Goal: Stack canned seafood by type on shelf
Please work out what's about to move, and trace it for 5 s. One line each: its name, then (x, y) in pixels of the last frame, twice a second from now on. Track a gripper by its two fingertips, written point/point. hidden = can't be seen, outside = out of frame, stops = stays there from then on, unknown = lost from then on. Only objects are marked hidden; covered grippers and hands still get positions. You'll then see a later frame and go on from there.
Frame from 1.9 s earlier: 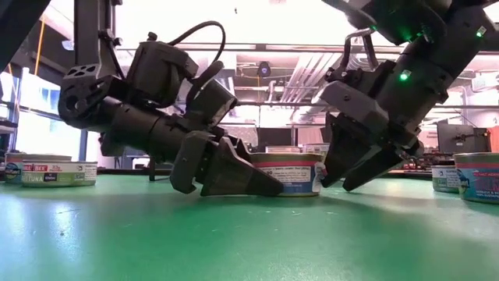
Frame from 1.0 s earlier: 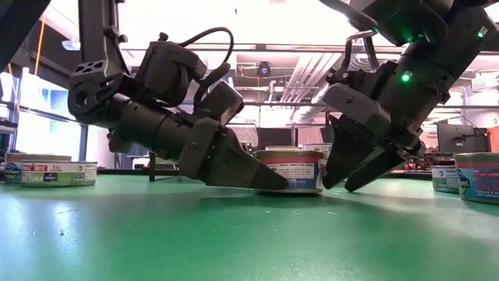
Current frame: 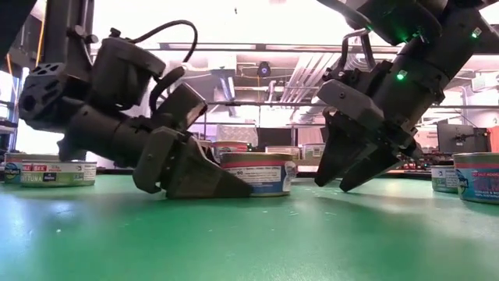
blue and red tuna can: (257, 174) (241, 174) (233, 173) (232, 174) (232, 174) (232, 174) (233, 174) (242, 174) (246, 168) (246, 157) (230, 123)
robot's left gripper: (238, 200)/(236, 210) (227, 192)/(227, 202) (221, 182)/(226, 192) (207, 176)/(215, 190) (214, 195)/(221, 201) (210, 186)/(213, 194) (218, 172)/(223, 172) (233, 173)/(244, 180) (250, 172)/(265, 177) (240, 162)/(258, 166) (210, 123)/(231, 123)
robot's right gripper: (319, 184)/(342, 189) (316, 182)/(339, 186) (316, 181)/(338, 186) (316, 181)/(338, 186) (316, 181)/(338, 186) (265, 127)/(287, 143) (235, 148)/(251, 159) (232, 167)/(246, 176) (233, 170)/(246, 179) (250, 102)/(262, 111) (322, 70)/(331, 80)

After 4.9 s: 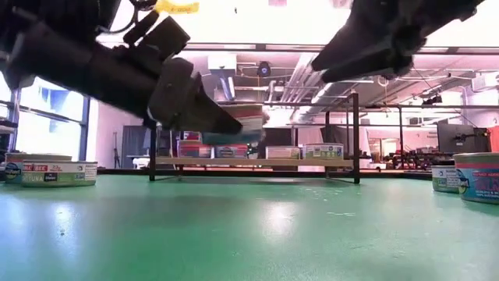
blue and red tuna can: (232, 123) (221, 123) (217, 140) (218, 142) (220, 141) (216, 143) (214, 146) (214, 147) (214, 147) (214, 147) (204, 146)
wooden shelf with black frame: (254, 148) (254, 148) (254, 148) (254, 148) (254, 148) (254, 148) (245, 148) (242, 148) stops
robot's left gripper: (218, 129)/(239, 130) (208, 122)/(231, 124) (203, 138)/(223, 141) (206, 139)/(222, 145) (211, 134)/(226, 140) (207, 134)/(222, 142) (189, 116)/(201, 121) (210, 103)/(223, 99) (204, 128)/(215, 132) (202, 135)/(207, 135) (199, 139)/(199, 139)
robot's right gripper: (313, 69)/(322, 80) (324, 71)/(333, 82) (324, 72)/(333, 82) (279, 94)/(288, 100) (223, 114)/(227, 119) (219, 142)/(222, 144) (213, 142)/(217, 144) (238, 88)/(241, 90) (307, 88)/(308, 90) (318, 97)/(319, 99) (318, 97)/(319, 98)

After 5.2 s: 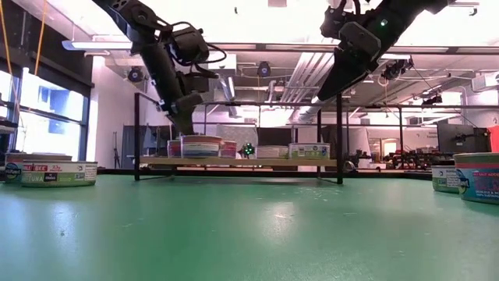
blue and red tuna can: (200, 146) (183, 147) (180, 147) (172, 147) (165, 148) stops
wooden shelf with black frame: (239, 148) (224, 148) stops
robot's left gripper: (189, 139)/(189, 139) (187, 124)/(187, 124) (199, 142)/(199, 142) (183, 140)/(183, 140) (180, 139)/(180, 139) (176, 82)/(176, 82) (83, 84)/(83, 84) (101, 127)/(101, 127) (142, 127)/(142, 127) (156, 121)/(156, 121) (109, 101)/(109, 101)
robot's right gripper: (319, 97)/(319, 99) (318, 97)/(319, 99) (317, 96)/(318, 98) (318, 97)/(319, 99) (319, 98)/(320, 100) (309, 76)/(308, 78) (360, 57)/(352, 62) (370, 76)/(364, 78) (364, 129)/(361, 128) (317, 123)/(318, 124) (317, 128)/(320, 129)

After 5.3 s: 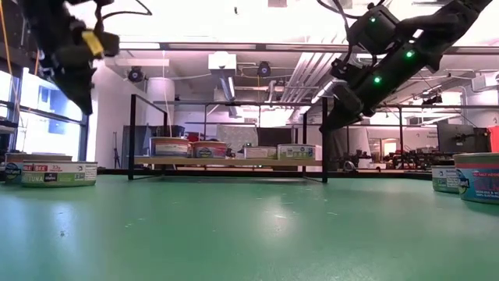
green and white tuna can: (457, 179) (457, 179) (430, 179) (404, 179) (369, 179) (320, 179) (270, 178) (241, 178) (233, 177) (223, 178) (226, 175)
robot's left gripper: (90, 113)/(90, 113) (94, 113)/(94, 113) (137, 64)/(137, 64) (167, 79)/(167, 79) (186, 75)/(186, 75) (171, 138)/(171, 138) (180, 148)/(180, 148) (180, 181)/(180, 181) (197, 176)/(197, 176) (216, 184)/(216, 184) (185, 145)/(185, 145)
robot's right gripper: (320, 130)/(323, 130) (322, 108)/(324, 109) (417, 85)/(414, 88) (490, 168)/(490, 169) (323, 113)/(324, 118) (306, 164)/(302, 171) (289, 173)/(287, 172) (289, 185)/(288, 180) (257, 188)/(256, 181) (228, 182)/(233, 179) (229, 181)/(239, 176)

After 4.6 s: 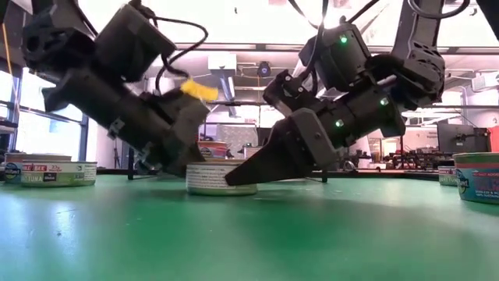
green and white tuna can: (221, 178) (228, 175) (240, 132) (243, 130) (247, 138) (250, 147) (234, 143) (228, 140) (235, 140) stops
robot's left gripper: (217, 181)/(217, 181) (178, 137)/(178, 137) (175, 126)/(175, 126) (233, 95)/(233, 95) (242, 123)/(242, 123) (248, 147)/(248, 147) (241, 157)/(241, 157) (247, 116)/(247, 116) (226, 88)/(228, 88) (220, 128)/(224, 131) (232, 135)/(234, 135)
robot's right gripper: (228, 182)/(232, 179) (230, 175)/(241, 170) (238, 129)/(253, 131) (237, 128)/(257, 129) (241, 137)/(260, 139) (245, 145)/(265, 144) (244, 118)/(263, 121) (258, 113)/(274, 115) (284, 119)/(295, 117) (308, 104)/(318, 100) (307, 102)/(318, 100)

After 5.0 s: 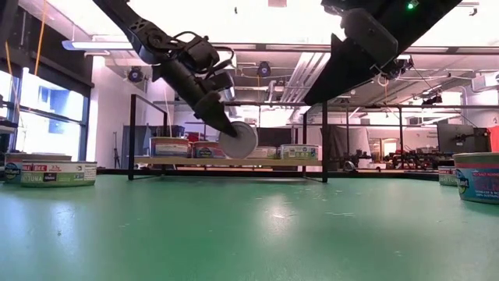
green and white tuna can: (239, 140) (246, 137) (260, 120) (266, 128) (265, 138) (264, 141) (264, 145) (263, 151) stops
robot's left gripper: (232, 135)/(234, 135) (239, 128)/(241, 126) (249, 116)/(253, 110) (252, 123)/(256, 116) (253, 133)/(258, 127) (251, 136)/(259, 125) (253, 129)/(261, 117) (260, 95)/(263, 88) (261, 137)/(261, 137) (260, 132)/(260, 132) (261, 140)/(261, 140)
robot's right gripper: (307, 102)/(318, 100) (307, 102)/(317, 101) (307, 102)/(317, 101) (304, 99)/(315, 99) (303, 98)/(314, 98) (303, 98)/(314, 98) (303, 98)/(314, 98) (302, 98)/(314, 97) (300, 96)/(312, 96) stops

